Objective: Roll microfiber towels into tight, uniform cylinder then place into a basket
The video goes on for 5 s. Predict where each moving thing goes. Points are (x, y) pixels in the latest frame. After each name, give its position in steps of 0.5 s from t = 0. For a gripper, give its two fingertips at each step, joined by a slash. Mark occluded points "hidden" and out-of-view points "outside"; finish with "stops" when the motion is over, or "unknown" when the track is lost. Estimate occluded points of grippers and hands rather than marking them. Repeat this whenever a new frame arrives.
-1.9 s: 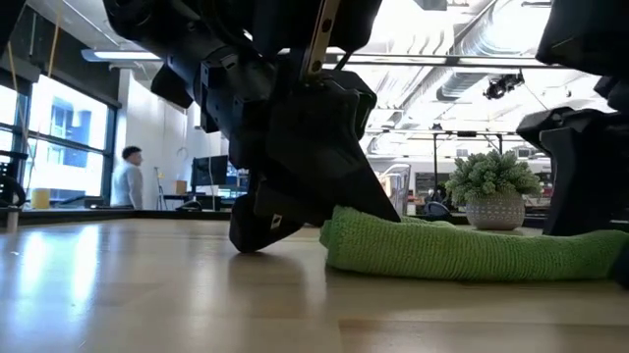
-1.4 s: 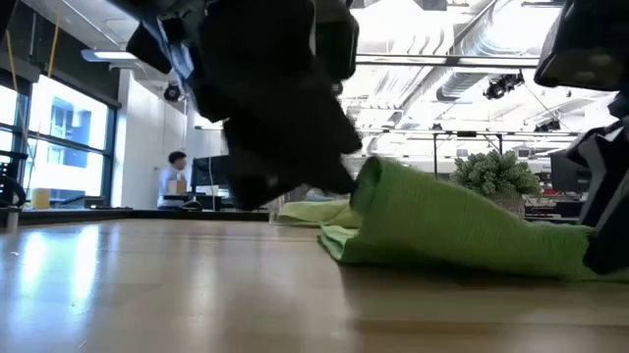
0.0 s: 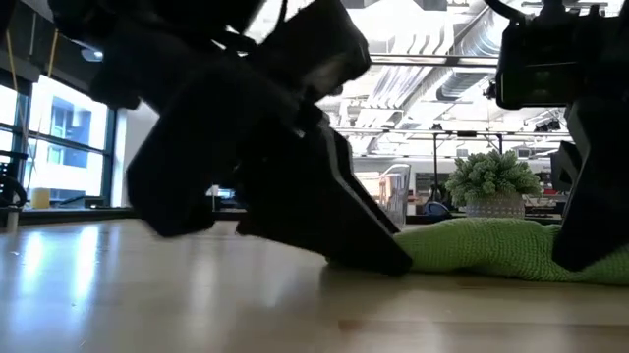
left gripper: (408, 268)/(406, 247) (442, 215)/(417, 236) (454, 186)/(415, 227) (456, 182)/(417, 226) (456, 181)/(419, 228) (456, 179)/(421, 230) (440, 210)/(417, 236) (421, 248)/(411, 243) (410, 267)/(410, 240) (412, 258)/(413, 228) (406, 252)/(398, 237)
right gripper: (564, 267)/(562, 233) (601, 192)/(603, 181) (605, 198)/(627, 194) (602, 244)/(624, 226) (610, 258)/(617, 226) (618, 272)/(609, 226) (623, 271)/(615, 226) (627, 267)/(624, 227) (627, 265)/(627, 227) (627, 264)/(627, 227) (627, 259)/(624, 226)

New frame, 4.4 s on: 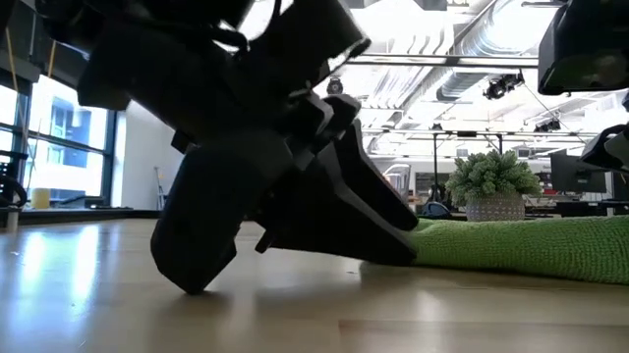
green microfiber towel: (501, 249) (493, 252) (486, 254) (478, 255) (456, 252) (411, 243) (366, 233) (381, 237) (393, 238) (364, 237) (354, 236)
left gripper: (413, 259)/(416, 227) (407, 253)/(401, 235) (401, 247)/(386, 244) (405, 243)/(395, 220) (358, 222)/(353, 190) (237, 174)/(234, 150) (116, 126)/(114, 110) (242, 182)/(272, 174) (275, 263)/(308, 222) (256, 246)/(287, 213) (265, 244)/(255, 231)
right gripper: (627, 265)/(627, 227) (627, 260)/(625, 227) (627, 255)/(621, 226) (627, 257)/(617, 225) (602, 256)/(590, 224) (533, 253)/(527, 222) (465, 249)/(464, 220) (492, 258)/(491, 225) (502, 260)/(499, 226) (491, 251)/(488, 220) (502, 224)/(487, 202)

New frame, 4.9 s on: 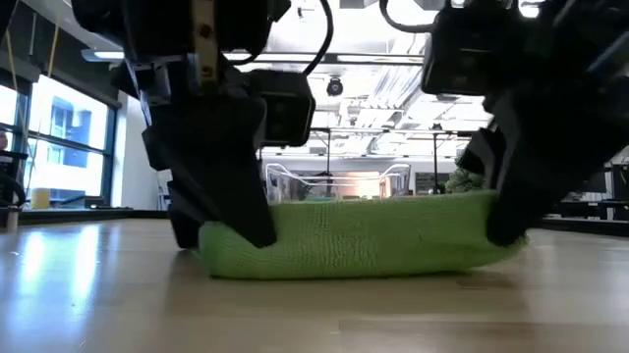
green microfiber towel: (358, 236) (330, 236) (330, 236) (322, 238) (313, 235) (304, 233) (309, 238) (317, 244) stops
left gripper: (266, 243)/(257, 230) (256, 251)/(249, 236) (257, 251)/(249, 236) (255, 249)/(248, 235) (214, 225)/(219, 214) (172, 201)/(191, 193) (203, 224)/(219, 203) (244, 254)/(257, 219) (256, 265)/(266, 226) (254, 266)/(261, 229) (252, 267)/(255, 232)
right gripper: (498, 242)/(488, 214) (527, 124)/(481, 135) (543, 219)/(480, 207) (452, 243)/(420, 220) (433, 250)/(412, 222) (414, 258)/(404, 223) (421, 255)/(408, 225) (431, 251)/(414, 227) (441, 255)/(417, 229) (451, 263)/(419, 231) (461, 270)/(421, 234)

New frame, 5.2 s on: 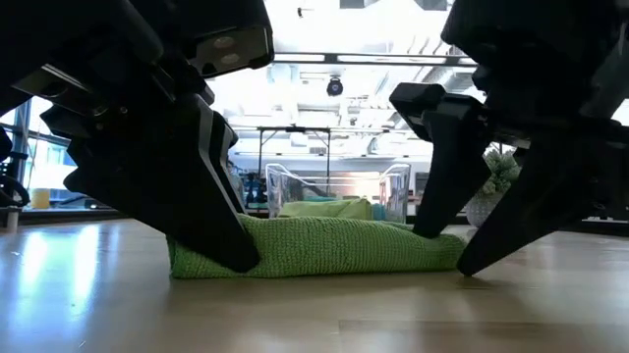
green microfiber towel: (314, 247) (308, 245) (298, 244) (282, 229) (291, 227) (298, 227) (298, 234) (299, 234) (306, 231) (339, 232) (378, 232)
left gripper: (252, 268)/(254, 233) (252, 268)/(254, 233) (254, 268)/(255, 233) (227, 213)/(239, 182) (244, 107)/(234, 84) (261, 213)/(264, 195) (238, 247)/(246, 225) (237, 257)/(242, 235) (240, 257)/(245, 235) (254, 259)/(258, 236) (267, 261)/(271, 236)
right gripper: (464, 273)/(422, 234) (435, 259)/(401, 227) (397, 255)/(374, 224) (382, 249)/(372, 221) (381, 234)/(371, 211) (371, 230)/(375, 215) (371, 229)/(375, 215) (382, 210)/(383, 195) (431, 111)/(430, 94) (444, 82)/(437, 69) (456, 113)/(424, 115)

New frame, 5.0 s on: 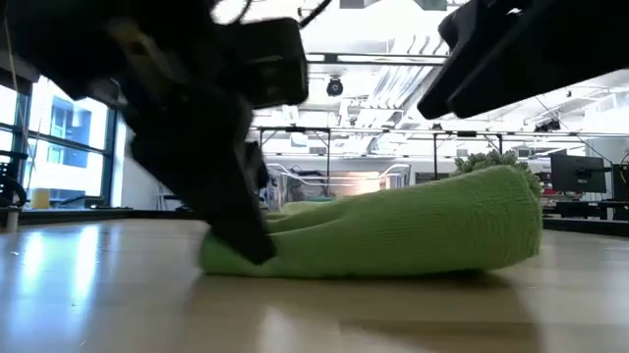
green microfiber towel: (378, 232) (396, 229) (394, 231) (384, 238) (373, 238) (363, 239) (362, 240) (364, 243) (367, 242) (363, 244) (342, 247)
left gripper: (267, 261)/(271, 236) (316, 254)/(305, 238) (316, 254)/(305, 238) (303, 245)/(295, 230) (250, 197)/(258, 188) (246, 152)/(268, 148) (263, 227)/(285, 201) (271, 264)/(275, 234) (273, 255)/(266, 240) (275, 255)/(267, 240) (273, 249)/(266, 235)
right gripper: (456, 113)/(424, 115) (500, 155)/(460, 149) (498, 190)/(464, 178) (467, 248)/(445, 214) (456, 260)/(446, 225) (457, 256)/(443, 225) (457, 253)/(442, 224) (500, 226)/(469, 213) (565, 197)/(504, 195) (544, 233)/(483, 202) (486, 270)/(445, 224)

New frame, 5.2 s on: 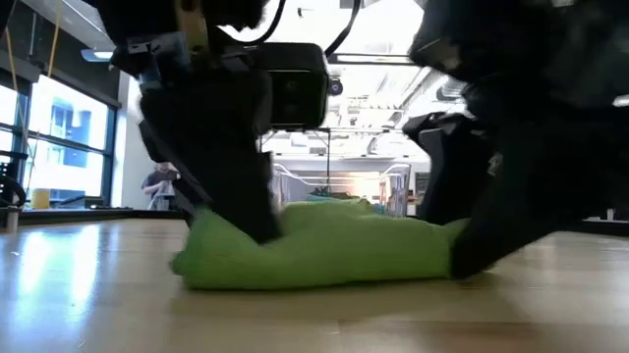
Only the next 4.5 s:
green microfiber towel: (326, 247) (321, 235) (326, 238) (331, 240) (336, 236) (337, 233) (324, 236) (310, 235) (303, 230) (298, 227)
left gripper: (270, 243)/(264, 230) (152, 227)/(167, 214) (197, 243)/(210, 222) (243, 259)/(254, 231) (254, 254)/(262, 228) (256, 247)/(264, 224) (252, 240)/(259, 219) (210, 180)/(216, 158) (145, 84)/(151, 61) (134, 74)/(136, 65)
right gripper: (458, 275)/(423, 227) (433, 257)/(420, 220) (430, 250)/(414, 220) (426, 244)/(408, 221) (505, 192)/(457, 187) (498, 198)/(450, 186) (437, 247)/(408, 209) (410, 260)/(391, 217) (396, 250)/(386, 217) (387, 244)/(382, 217)

